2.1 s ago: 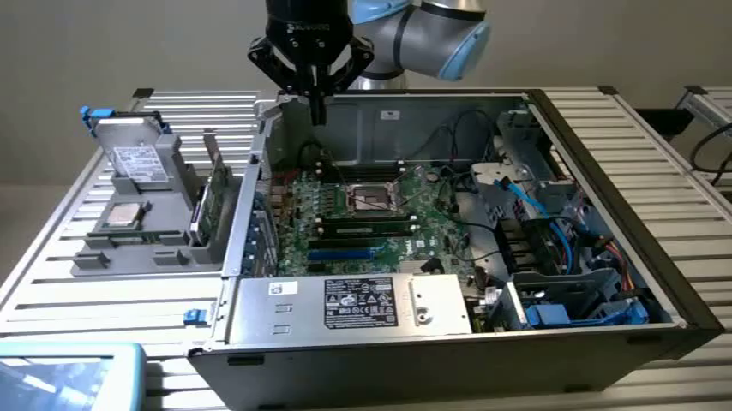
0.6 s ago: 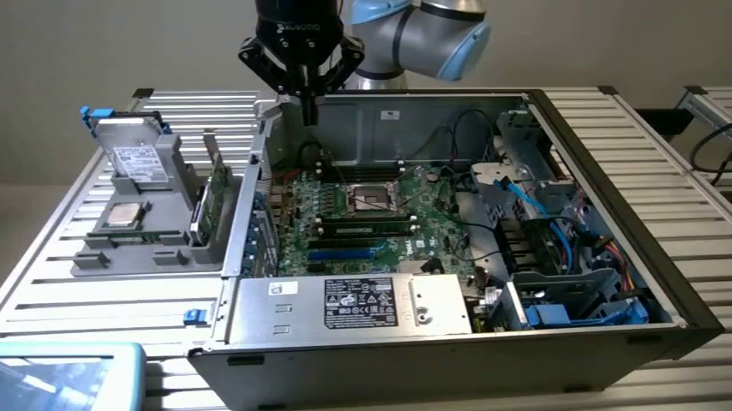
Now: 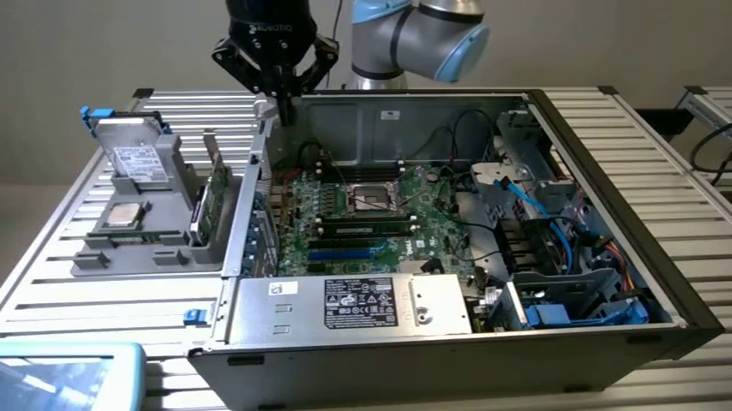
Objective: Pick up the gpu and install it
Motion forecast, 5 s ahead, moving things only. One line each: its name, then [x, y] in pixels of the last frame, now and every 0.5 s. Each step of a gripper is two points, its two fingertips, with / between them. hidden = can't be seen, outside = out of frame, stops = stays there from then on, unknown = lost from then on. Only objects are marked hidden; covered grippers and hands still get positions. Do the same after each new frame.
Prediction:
gripper: [289, 119]/[288, 119] [270, 120]/[268, 120] [251, 120]/[249, 120] [233, 122]/[231, 122] [217, 123]/[216, 123] [203, 124]/[202, 124] [198, 123]/[196, 123] [191, 121]/[190, 121] [182, 121]/[181, 121] [176, 124]/[175, 124] [176, 125]/[174, 125]

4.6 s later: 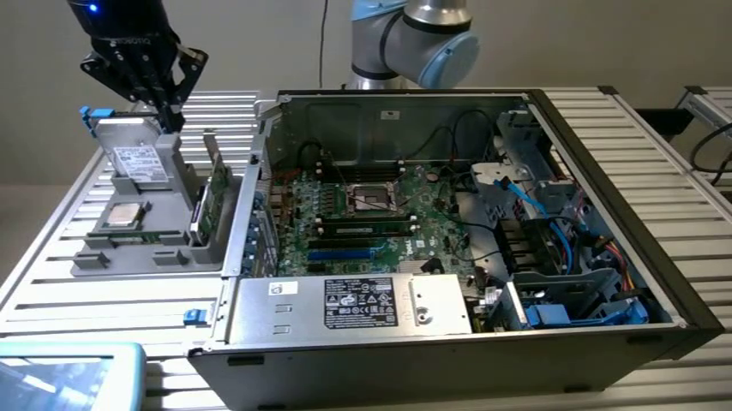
gripper: [176, 125]/[174, 125] [176, 125]/[174, 125] [176, 125]/[174, 125] [178, 126]/[173, 126] [185, 126]/[165, 125] [186, 129]/[158, 129] [187, 135]/[160, 135] [189, 140]/[161, 140] [190, 144]/[163, 144] [192, 149]/[166, 149] [194, 154]/[168, 155]

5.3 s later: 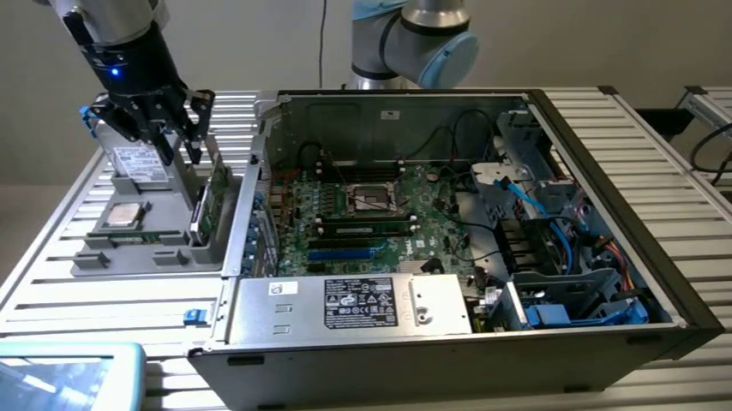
gripper: [195, 157]/[169, 158] [197, 162]/[172, 163] [199, 167]/[174, 168] [201, 172]/[176, 173] [202, 177]/[178, 178] [204, 181]/[179, 182] [205, 183]/[180, 184] [206, 184]/[181, 186] [208, 188]/[183, 189] [211, 192]/[187, 193] [213, 196]/[189, 197]

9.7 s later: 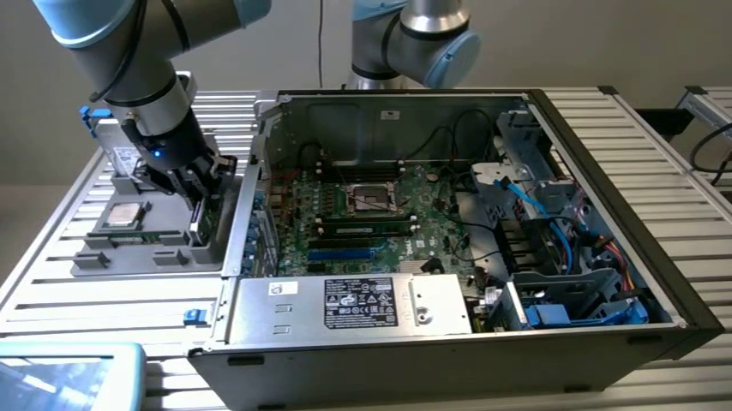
green graphics card: [209, 199] [209, 199] [208, 196] [204, 189] [198, 178] [194, 166] [191, 154] [191, 142] [192, 129] [192, 117] [198, 107]
gripper: [214, 203]/[199, 204] [212, 204]/[200, 204] [212, 203]/[199, 203] [207, 192]/[195, 193] [203, 181]/[190, 182] [198, 169]/[185, 170] [194, 157]/[180, 157] [193, 144]/[178, 144] [192, 130]/[177, 130] [193, 115]/[178, 115] [203, 100]/[187, 100]

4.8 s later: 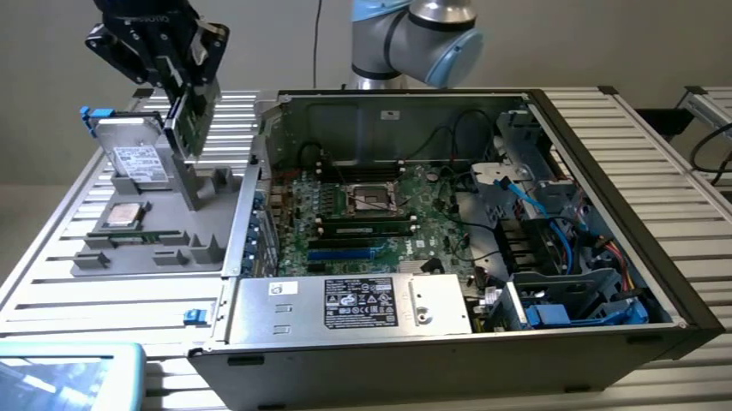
green graphics card: [192, 110] [207, 104] [222, 98] [239, 96] [258, 96] [278, 96] [299, 98] [320, 99] [342, 99] [361, 99] [373, 100]
gripper: [199, 106]/[183, 106] [211, 93]/[194, 93] [228, 88]/[211, 88] [248, 88]/[231, 88] [268, 89]/[251, 88] [288, 90]/[271, 90] [309, 92]/[292, 91] [329, 93]/[312, 93] [350, 94]/[333, 94] [370, 96]/[354, 95] [392, 96]/[375, 96]

